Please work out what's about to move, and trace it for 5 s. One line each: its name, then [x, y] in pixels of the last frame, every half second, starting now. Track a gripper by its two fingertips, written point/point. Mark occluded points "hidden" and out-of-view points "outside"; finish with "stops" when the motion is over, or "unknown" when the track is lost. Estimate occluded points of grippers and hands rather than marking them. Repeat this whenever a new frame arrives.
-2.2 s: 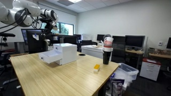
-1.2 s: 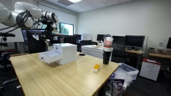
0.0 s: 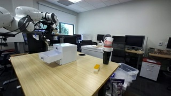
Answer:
gripper: [42, 39]/[42, 39] [44, 40]/[43, 40] [44, 40]/[44, 40] [44, 41]/[44, 41] [45, 41]/[44, 41] [46, 41]/[44, 41] [48, 39]/[43, 39] [51, 36]/[45, 36] [56, 36]/[51, 36] [57, 35]/[51, 36] [51, 35]/[45, 35]

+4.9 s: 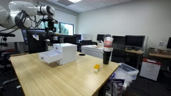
gripper: [53, 35]/[48, 35] [45, 33]/[39, 32] [37, 29]/[32, 28] [35, 28]/[31, 26] [37, 29]/[35, 31] [38, 29]/[36, 32] [39, 28]/[36, 31] [42, 26]/[36, 28] [47, 26]/[40, 27] [50, 25]/[43, 26] [51, 25]/[44, 26]

